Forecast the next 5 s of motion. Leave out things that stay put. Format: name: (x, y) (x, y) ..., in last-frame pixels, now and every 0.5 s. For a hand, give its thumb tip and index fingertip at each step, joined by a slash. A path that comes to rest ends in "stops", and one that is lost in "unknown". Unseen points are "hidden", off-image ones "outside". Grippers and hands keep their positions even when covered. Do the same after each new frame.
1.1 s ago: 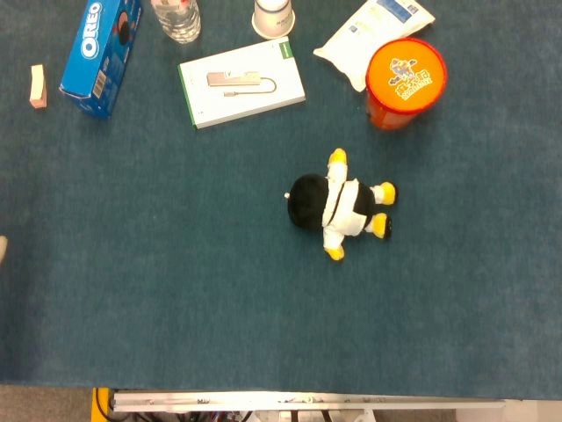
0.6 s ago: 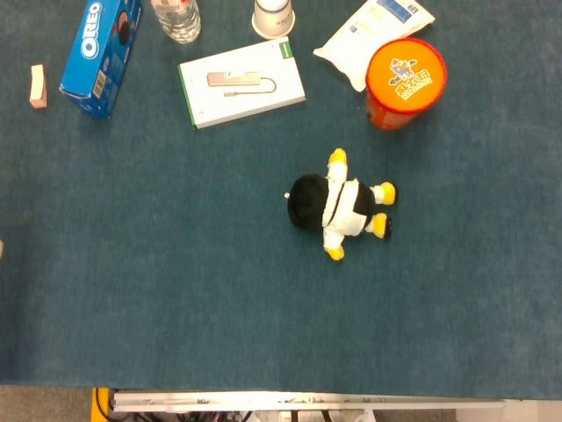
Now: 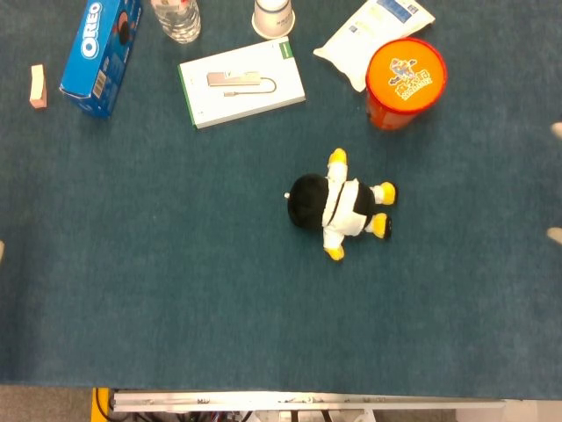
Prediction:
black and white plush penguin: (341, 204) (341, 204) (341, 204) (341, 204) (342, 204) (346, 206) (346, 206) (347, 207) (349, 207) (355, 208) (354, 208)
right robot hand: (549, 232)/(553, 127) (459, 246)/(430, 150) (358, 257)/(317, 165) (298, 255)/(258, 172) (286, 263)/(248, 188) (301, 263)/(263, 189) (300, 262)/(262, 186) (301, 266)/(262, 191) (303, 266)/(264, 191) (328, 263)/(287, 185) (385, 226)/(357, 133)

